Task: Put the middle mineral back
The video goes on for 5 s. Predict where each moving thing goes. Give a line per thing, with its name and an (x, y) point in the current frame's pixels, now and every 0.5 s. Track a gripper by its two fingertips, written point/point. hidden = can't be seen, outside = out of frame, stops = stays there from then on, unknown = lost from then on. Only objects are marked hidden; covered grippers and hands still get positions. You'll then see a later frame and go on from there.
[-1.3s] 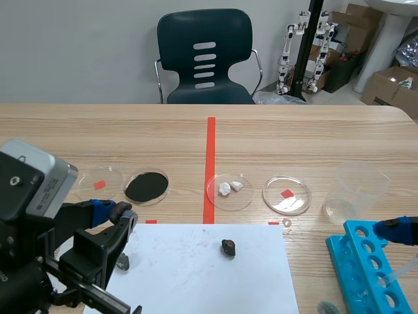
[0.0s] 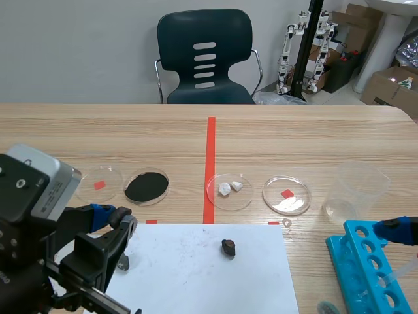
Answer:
dark gray mineral: (120, 217) hidden hidden hidden hidden (174, 249) stops
robot's left gripper: (115, 216)/(126, 221) (163, 234)/(172, 238) (169, 221)/(178, 222) (169, 237)/(178, 238) (172, 238)/(180, 239) (170, 246)/(179, 246) (159, 244)/(201, 247) (149, 240)/(205, 243) (148, 238)/(204, 239) stops

